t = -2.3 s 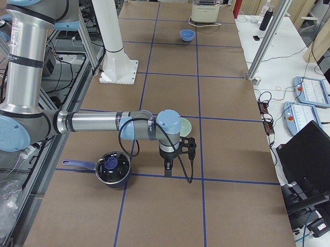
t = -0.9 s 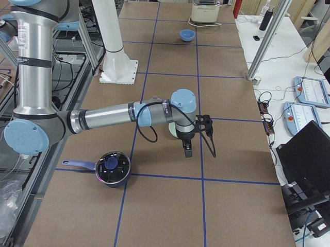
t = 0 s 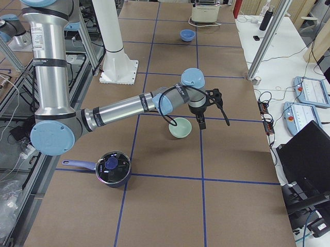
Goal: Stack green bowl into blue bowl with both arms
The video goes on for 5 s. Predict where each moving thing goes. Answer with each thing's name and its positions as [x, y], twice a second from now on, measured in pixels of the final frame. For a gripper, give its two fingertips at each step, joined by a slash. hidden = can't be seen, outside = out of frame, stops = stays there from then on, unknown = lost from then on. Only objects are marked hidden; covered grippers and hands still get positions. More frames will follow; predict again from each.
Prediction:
blue bowl: [187, 35] [187, 35] [187, 35] [188, 35] [188, 35] [190, 39] [190, 48] [186, 57] [182, 65] [179, 71] [178, 71]
robot's left gripper: [195, 4]/[192, 8] [190, 20]/[188, 25] [190, 28]/[189, 32] [190, 31]/[189, 32] [190, 31]/[189, 32] [191, 31]/[191, 31] [188, 46]/[188, 46] [180, 60]/[180, 61] [179, 63]/[179, 64] stops

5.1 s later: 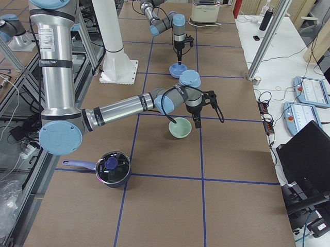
green bowl: [180, 128] [180, 128] [180, 128] [180, 128] [180, 128] [180, 128] [180, 126] [182, 121] [185, 105] [192, 75] [187, 68]
robot's left gripper: [179, 60]/[179, 64] [185, 38]/[184, 43] [194, 7]/[191, 12] outside outside outside outside outside outside outside outside
robot's right gripper: [195, 113]/[198, 127] [194, 114]/[197, 128] [191, 115]/[194, 129] [188, 114]/[191, 128] [182, 122]/[186, 136] [179, 130]/[183, 142] [180, 133]/[182, 139] [182, 133]/[182, 134] [193, 111]/[193, 111] [192, 82]/[192, 82] [183, 70]/[183, 71]

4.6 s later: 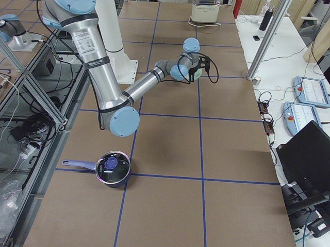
green bowl: [192, 72] [186, 68] [180, 64] [178, 65] [178, 68] stops
robot's right gripper: [191, 79]/[191, 80] [182, 69]/[182, 70] [178, 66]/[178, 66] [177, 70]/[177, 71] [178, 73]/[178, 73] [178, 74]/[178, 74] [178, 74]/[178, 74] [181, 70]/[181, 75] [197, 76]/[197, 86] [202, 111]/[205, 124] [184, 154]/[187, 171]

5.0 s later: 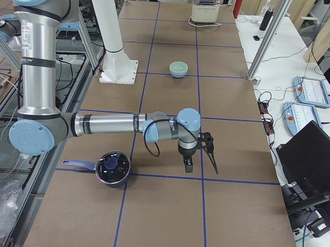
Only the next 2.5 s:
robot's right gripper: [185, 153]/[188, 169] [171, 169]/[172, 187] [169, 170]/[170, 189] [169, 170]/[169, 189] stops

